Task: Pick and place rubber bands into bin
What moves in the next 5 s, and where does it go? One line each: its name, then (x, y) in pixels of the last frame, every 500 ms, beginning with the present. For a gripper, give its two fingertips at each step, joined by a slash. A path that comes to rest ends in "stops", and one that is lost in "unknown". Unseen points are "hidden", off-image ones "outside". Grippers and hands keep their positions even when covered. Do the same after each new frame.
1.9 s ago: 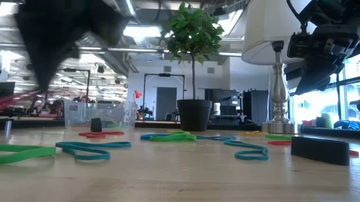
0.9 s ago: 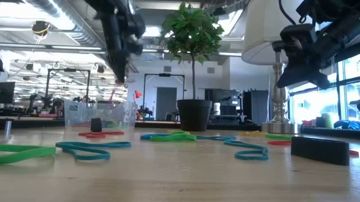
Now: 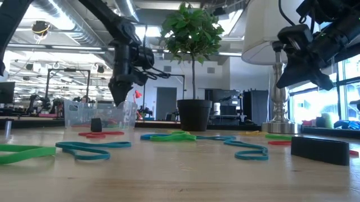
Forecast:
teal rubber band: (215, 138) (215, 138) (215, 138) (215, 138) (215, 138) (215, 138) (216, 138) (207, 110) (189, 61) (174, 37) (174, 38)
robot's left gripper: (119, 108)/(120, 108) (124, 74)/(125, 73) (125, 60)/(125, 60) (118, 86)/(118, 86) (104, 67)/(104, 67) (91, 49)/(91, 49) (88, 37)/(88, 37) (94, 36)/(93, 34) (139, 21)/(137, 12) (176, 26)/(177, 18) (185, 21)/(186, 17)
robot's right gripper: (276, 86)/(276, 87) (276, 87)/(276, 87) (276, 86)/(276, 87) (262, 69)/(262, 69) (239, 89)/(239, 89) (230, 116)/(234, 117) (229, 142)/(235, 141) (216, 108)/(217, 108) (181, 34)/(181, 34) (174, 9)/(174, 9) (176, 12)/(176, 12)

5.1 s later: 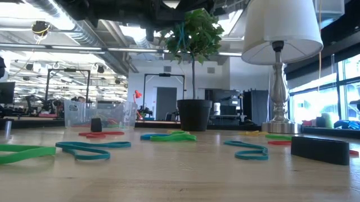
teal rubber band: (181, 36) (176, 49) (127, 73) (114, 95) (106, 114) (105, 120) stops
green rubber band: (180, 134) (180, 134) (180, 134) (180, 134) (180, 134) (180, 134) (180, 134) (178, 130) (181, 103) (185, 59) (185, 43)
robot's left gripper: (186, 19)/(186, 19) (177, 26)/(177, 26) (127, 54)/(127, 54) (114, 89)/(114, 88) (112, 95)/(114, 95) (112, 95)/(116, 94) (114, 94)/(118, 92) (114, 93)/(118, 92) (120, 81)/(123, 78) (155, 33)/(156, 26) (179, 41)/(182, 31)
robot's right gripper: (176, 12)/(176, 12) (178, 13)/(180, 18) (189, 31)/(194, 36) (202, 69)/(207, 71) (198, 96)/(204, 98) (184, 108)/(186, 109) (177, 131)/(179, 130) (180, 132)/(180, 132) (180, 98)/(180, 98) (183, 52)/(183, 52) (181, 33)/(181, 33)

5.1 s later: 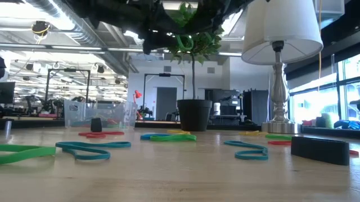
green rubber band: (185, 41) (183, 44) (161, 53) (142, 69) (126, 91) (115, 109) (113, 121) stops
wide black rubber band: (96, 125) (96, 125) (96, 125) (96, 125) (96, 125) (96, 125) (96, 125) (96, 125) (96, 125) (97, 121) (100, 103)
robot's left gripper: (182, 43)/(185, 33) (187, 41)/(188, 40) (174, 49)/(174, 49) (129, 73)/(129, 73) (116, 97)/(118, 96) (125, 80)/(127, 77) (125, 56)/(125, 56) (117, 77)/(119, 76) (92, 106)/(106, 107) (85, 125)/(102, 127) (92, 131)/(93, 131)
robot's right gripper: (181, 33)/(181, 33) (182, 35)/(182, 35) (181, 35)/(182, 37) (180, 40)/(183, 43) (178, 47)/(181, 51) (188, 55)/(189, 57) (242, 67)/(242, 68) (269, 70)/(269, 70) (271, 68)/(271, 68) stops

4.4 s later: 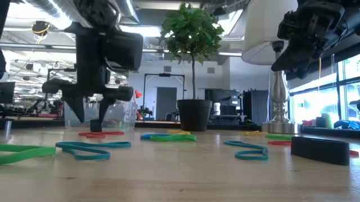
wide black rubber band: (96, 125) (100, 107) (103, 88) (107, 70) (96, 86) (85, 102) (85, 108) (85, 114) (85, 121) stops
robot's left gripper: (84, 122)/(101, 123) (89, 131)/(95, 132) (110, 82)/(111, 82) (107, 74)/(107, 74) (92, 101)/(94, 101) (86, 104)/(92, 105) (104, 89)/(106, 88) (113, 60)/(113, 58) (82, 70)/(78, 67) (56, 114)/(39, 116) (9, 154)/outside
robot's right gripper: (272, 68)/(272, 68) (272, 68)/(272, 69) (269, 65)/(269, 65) (262, 61)/(262, 61) (260, 62)/(260, 63) (260, 63)/(260, 63) (260, 63)/(260, 63) (262, 62)/(262, 62) (272, 70)/(272, 70) stops

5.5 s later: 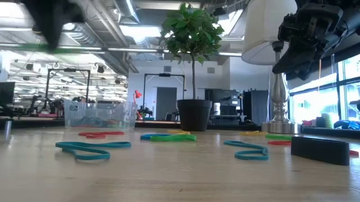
green rubber band: (49, 49) (98, 59) (104, 88) (98, 105) (94, 116) (93, 121) stops
yellow rubber band: (254, 133) (254, 133) (254, 133) (254, 133) (254, 133) (254, 133) (253, 133) (253, 133) (253, 133) (231, 106) (195, 61)
robot's left gripper: (59, 53)/(59, 53) (111, 54)/(111, 54) (112, 89)/(112, 89) (96, 102)/(96, 103) (109, 84)/(110, 84) (120, 55)/(120, 55) (125, 62)/(125, 62) (121, 64)/(121, 64) (112, 43)/(112, 43) (119, 35)/(118, 33) (146, 23)/(144, 10)
robot's right gripper: (273, 70)/(273, 71) (270, 70)/(270, 71) (267, 72)/(267, 73) (265, 72)/(265, 73) (265, 72)/(265, 73) (264, 71)/(264, 72) (236, 57)/(236, 59) (242, 105)/(252, 105) (249, 134)/(259, 133) (233, 123)/(233, 123) (174, 40)/(174, 40)

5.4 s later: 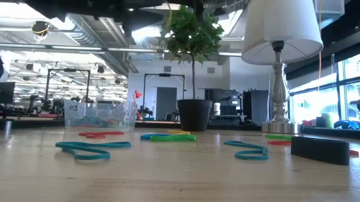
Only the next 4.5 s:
yellow rubber band: (166, 25) (164, 26) (163, 32) (147, 51) (117, 81) (107, 108) (105, 119) stops
robot's left gripper: (164, 17)/(165, 3) (176, 19)/(178, 6) (179, 9)/(179, 8) (157, 37)/(157, 37) (119, 64)/(119, 64) (106, 97)/(107, 97) (99, 93)/(104, 92) (119, 57)/(122, 52) (128, 29)/(131, 22) (126, 26)/(127, 18)
robot's right gripper: outside outside outside (165, 15)/(169, 24) (173, 38)/(179, 48) (172, 40)/(179, 52) (214, 57)/(221, 66) (286, 80)/(286, 82) (303, 117)/(307, 119) (317, 156)/(323, 154)

